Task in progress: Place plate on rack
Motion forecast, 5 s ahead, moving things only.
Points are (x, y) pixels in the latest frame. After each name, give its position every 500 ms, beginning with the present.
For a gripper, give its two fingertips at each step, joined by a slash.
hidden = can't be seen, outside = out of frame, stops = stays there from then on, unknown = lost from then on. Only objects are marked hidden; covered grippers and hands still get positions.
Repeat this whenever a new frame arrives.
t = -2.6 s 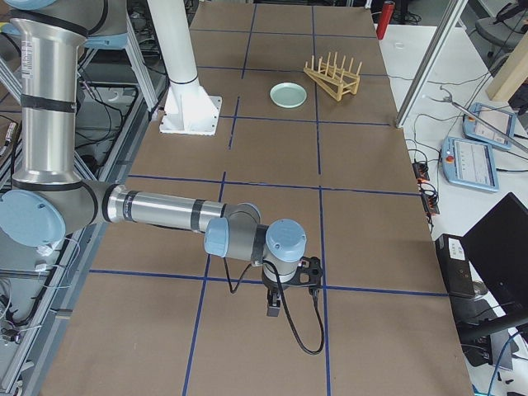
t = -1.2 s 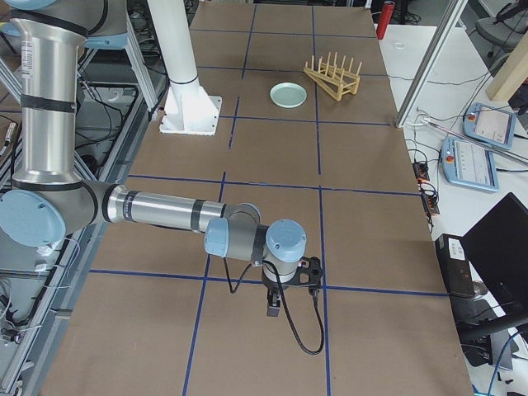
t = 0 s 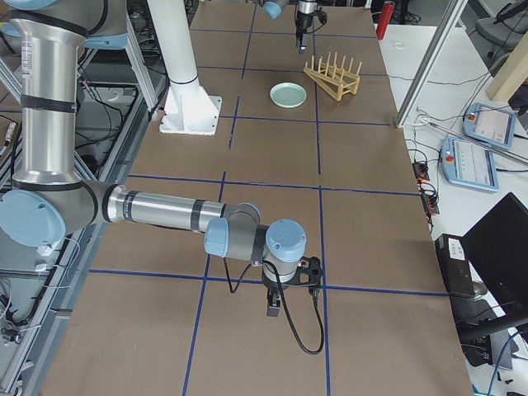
pale green plate: (288, 95) (288, 95) (288, 95) (288, 95) (288, 95) (288, 94) (298, 82) (315, 61) (333, 45) (351, 32) (354, 34)
right gripper: (302, 54)/(298, 49) (299, 72)/(295, 67) (297, 91)/(293, 85) (295, 110)/(290, 103) (294, 110)/(292, 106) (293, 108)/(292, 105) (303, 90)/(302, 88) (322, 58)/(321, 56) (339, 34)/(337, 33) (355, 14)/(352, 16) (357, 15)/(354, 17)

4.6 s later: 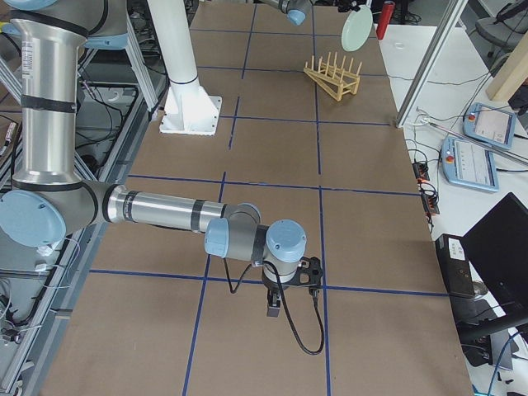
pale green plate: (356, 28) (353, 36) (350, 43) (347, 51) (347, 56) (347, 60) (348, 62) stops
right gripper: (359, 9)/(356, 11) (356, 18)/(354, 19) (353, 26)/(351, 28) (351, 35)/(348, 36) (350, 40)/(348, 42) (351, 41)/(348, 44) (354, 32)/(349, 37) (357, 23)/(350, 30) outside outside outside

